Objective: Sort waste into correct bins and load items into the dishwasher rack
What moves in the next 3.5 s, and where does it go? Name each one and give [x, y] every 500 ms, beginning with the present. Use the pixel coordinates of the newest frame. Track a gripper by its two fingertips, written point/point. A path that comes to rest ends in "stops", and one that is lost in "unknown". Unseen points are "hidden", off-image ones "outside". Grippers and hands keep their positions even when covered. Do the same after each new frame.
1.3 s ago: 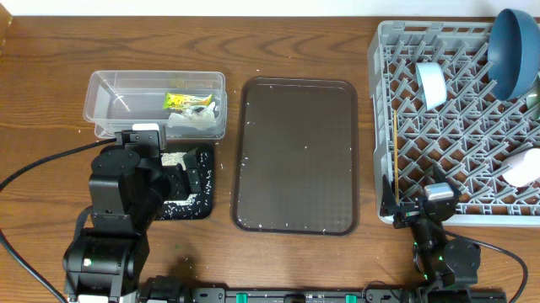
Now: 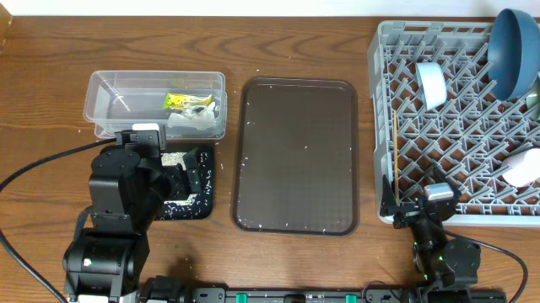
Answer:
robot's left gripper: [153, 150]/[199, 150] [150, 156]/[196, 156] [151, 165]/[194, 165] [152, 170]/[196, 173] stops

